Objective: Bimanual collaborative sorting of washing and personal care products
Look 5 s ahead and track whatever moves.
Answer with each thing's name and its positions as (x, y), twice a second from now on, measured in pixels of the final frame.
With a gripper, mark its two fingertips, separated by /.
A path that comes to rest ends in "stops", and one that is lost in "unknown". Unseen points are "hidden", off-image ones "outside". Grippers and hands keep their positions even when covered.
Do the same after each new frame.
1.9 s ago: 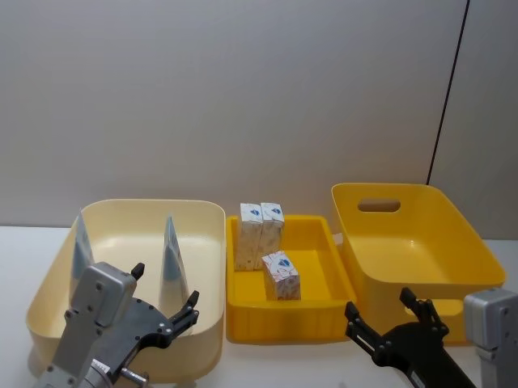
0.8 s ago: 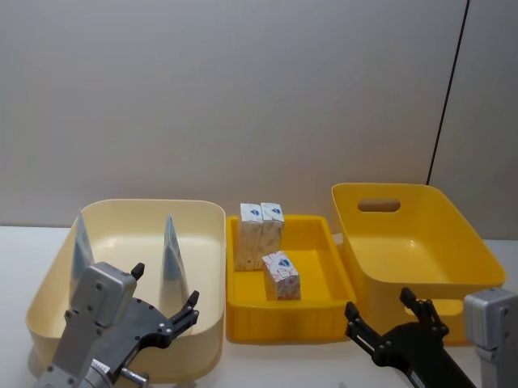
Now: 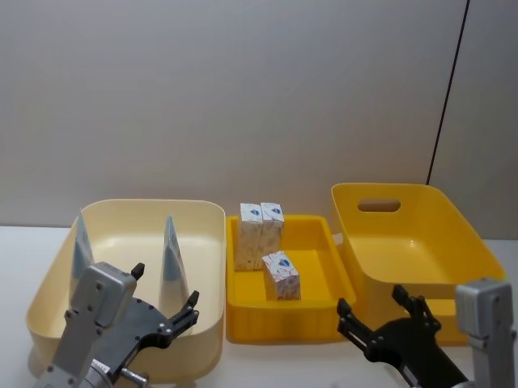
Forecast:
patterned tissue pack: (282, 284) (282, 284) (282, 284) (282, 284) (282, 284) (282, 284) (282, 283) (285, 279) (286, 266) (287, 254) (300, 226)
right gripper: (342, 300)/(397, 287) (320, 274)/(378, 264) (312, 256)/(370, 247) (285, 256)/(340, 245) (264, 263)/(317, 249) (258, 272)/(310, 256) (254, 279)/(303, 263) (260, 275)/(298, 263) (264, 261)/(299, 251) (269, 247)/(300, 238) (282, 217)/(312, 211)

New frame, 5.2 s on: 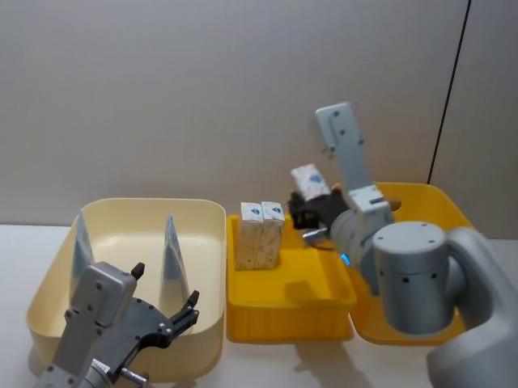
patterned tissue pack: (312, 205) (375, 182) (416, 202) (425, 274) (433, 294) stops
blue and white tube: (174, 280) (174, 280) (174, 280) (174, 280) (174, 280) (174, 280) (174, 280) (170, 279) (166, 278) stops
left gripper: (142, 264)/(197, 293) (142, 264)/(197, 293) (142, 264)/(197, 293) (142, 263)/(197, 291) (143, 254)/(197, 281) (143, 246)/(196, 270) (143, 243)/(193, 264) (148, 248)/(186, 261) (155, 252)/(180, 259) (161, 253)/(176, 257) (161, 253)/(176, 257)
right gripper: (294, 196)/(325, 191) (357, 173)/(389, 168) (398, 174)/(433, 171) (400, 175)/(447, 171) (398, 176)/(453, 171) stops

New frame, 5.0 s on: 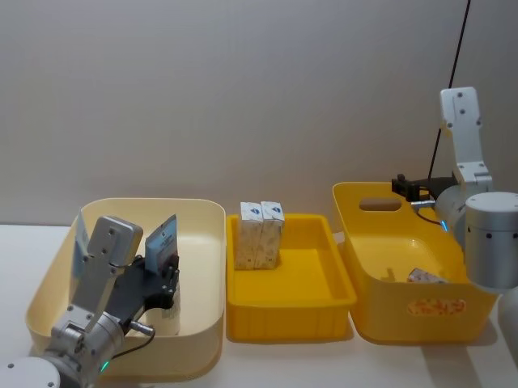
blue and white tube: (163, 279) (162, 272) (164, 252) (160, 217) (153, 158) (158, 142) (166, 137) (167, 137) (164, 141) (161, 144) (158, 146)
left gripper: (161, 253)/(176, 257) (161, 246)/(175, 250) (163, 226)/(178, 230) (156, 192)/(170, 197) (146, 135)/(161, 139) (151, 118)/(165, 123) (159, 113)/(173, 118) (160, 113)/(174, 118) (157, 117)/(171, 122) (153, 121)/(168, 126) (151, 123)/(166, 129)
right gripper: (400, 176)/(455, 171) (400, 176)/(455, 171) (400, 176)/(455, 171) (391, 175)/(446, 169) (367, 173)/(420, 162) (338, 176)/(387, 158) (309, 181)/(353, 154) (279, 191)/(317, 156) (250, 204)/(280, 163) (221, 217)/(243, 170) (198, 221)/(219, 174)

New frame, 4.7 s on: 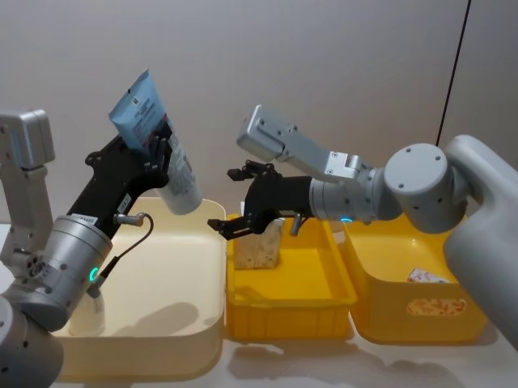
blue and white tube: (159, 145) (157, 147) (156, 149) (154, 151) (153, 154) (151, 158) (151, 158) (151, 158) (153, 157) (155, 154) (202, 134)
left gripper: (152, 122)/(167, 128) (150, 124)/(165, 129) (149, 126)/(163, 131) (148, 126)/(163, 132) (148, 127)/(163, 132) (147, 128)/(162, 133) (147, 128)/(162, 133) (147, 128)/(162, 133) (141, 127)/(167, 132) (124, 125)/(178, 131) (122, 125)/(180, 131)
right gripper: (209, 222)/(228, 173) (191, 221)/(212, 174) (174, 216)/(196, 172) (160, 208)/(181, 166) (152, 205)/(172, 169) (144, 201)/(164, 172) (144, 201)/(164, 173) (143, 200)/(164, 173) (145, 199)/(165, 173) (149, 197)/(168, 171) (193, 172)/(215, 152)

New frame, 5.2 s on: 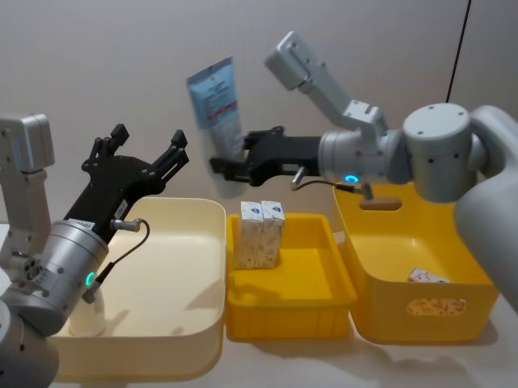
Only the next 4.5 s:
blue and white tube: (220, 126) (282, 116) (345, 126) (366, 173) (387, 219) (393, 240) (395, 253) (396, 259) stops
right gripper: (210, 162)/(233, 144) (272, 150)/(296, 133) (338, 158)/(360, 141) (357, 184)/(375, 169) (377, 210)/(389, 197) (381, 212)/(396, 199) (382, 207)/(401, 194) (380, 197)/(406, 175) (377, 182)/(411, 146) (375, 174)/(414, 129)

